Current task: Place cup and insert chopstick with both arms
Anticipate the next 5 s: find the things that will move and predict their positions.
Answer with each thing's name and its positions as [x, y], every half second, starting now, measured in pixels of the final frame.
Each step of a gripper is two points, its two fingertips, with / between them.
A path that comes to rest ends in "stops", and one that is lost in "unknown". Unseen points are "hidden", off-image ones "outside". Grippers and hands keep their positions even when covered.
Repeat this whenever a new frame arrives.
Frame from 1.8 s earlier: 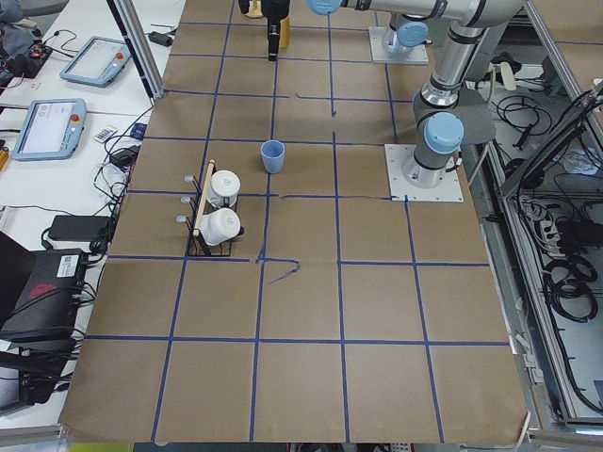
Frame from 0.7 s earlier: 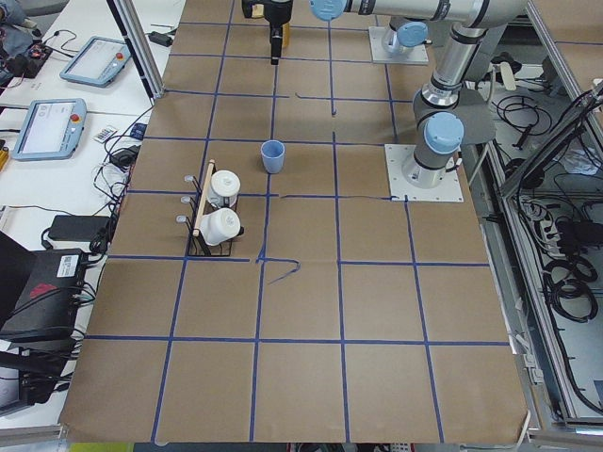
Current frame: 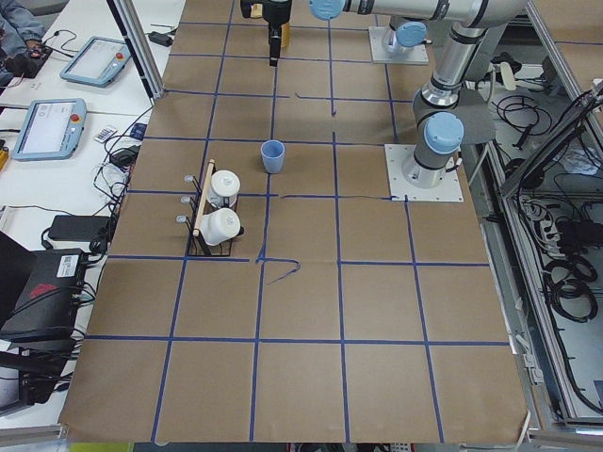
light blue cup: [273, 156] [273, 156] [273, 156] [273, 156] [273, 157] [276, 157] [277, 144] [274, 117] [277, 93] [275, 89] [273, 89]
robot's left gripper: [273, 67]/[272, 48] [271, 70]/[270, 51] [267, 102]/[268, 82] [272, 150]/[274, 129] [278, 168]/[279, 148] [281, 170]/[281, 157] [279, 160]/[279, 159] [278, 122]/[278, 121] [283, 93]/[283, 92] [278, 87]/[278, 86] [281, 87]/[280, 85]
robot's right gripper: outside outside outside outside outside [265, 10]/[284, 7] [269, 16]/[287, 13] [272, 17]/[281, 16] [276, 15]/[277, 15] [279, 10]/[281, 9] outside

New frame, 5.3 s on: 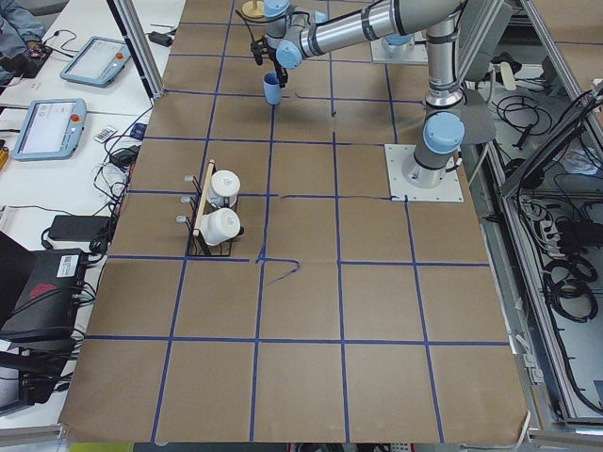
robot's left gripper: [282, 88]/[279, 81] [277, 83]/[274, 67] [265, 91]/[267, 75] stops
robot's right gripper: outside outside outside [266, 7]/[267, 7] [263, 27]/[264, 28] [268, 38]/[269, 38] [271, 44]/[272, 44] [270, 48]/[278, 48] [257, 35]/[282, 35] [252, 20]/[277, 21] [269, 11]/[287, 4]

